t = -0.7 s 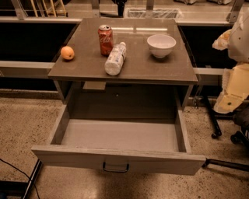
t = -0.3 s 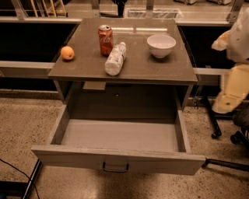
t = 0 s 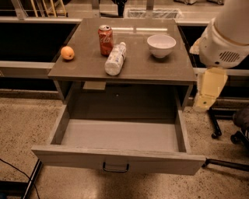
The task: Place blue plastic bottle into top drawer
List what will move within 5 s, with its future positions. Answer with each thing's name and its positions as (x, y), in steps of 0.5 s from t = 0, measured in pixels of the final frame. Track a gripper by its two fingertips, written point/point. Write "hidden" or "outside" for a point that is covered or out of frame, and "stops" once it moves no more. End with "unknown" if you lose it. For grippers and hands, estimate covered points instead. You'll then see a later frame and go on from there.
clear plastic bottle: (116, 59) (116, 59) (116, 59) (116, 59) (116, 59) (116, 59) (116, 59) (115, 59) (114, 60) (117, 61) (129, 66)
robot gripper: (190, 52)/(198, 110) (162, 65)/(183, 122) (146, 61)/(174, 112) (135, 47)/(167, 93) (124, 33)/(161, 73) (121, 31)/(158, 71) (109, 35)/(150, 65) (100, 44)/(140, 61) (101, 53)/(129, 64) (106, 61)/(126, 67) (118, 65)/(138, 74)

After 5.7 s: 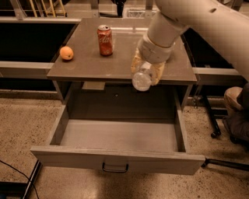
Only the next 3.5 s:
clear plastic bottle: (146, 73) (144, 81) (142, 89) (137, 111) (132, 132) (132, 131) (133, 132) (131, 133)
robot gripper: (133, 71)/(155, 83) (130, 79)/(153, 92) (127, 88)/(151, 101) (123, 109)/(147, 121) (119, 131)/(142, 141) (120, 130)/(141, 138) (122, 130)/(142, 137) (119, 132)/(139, 139)

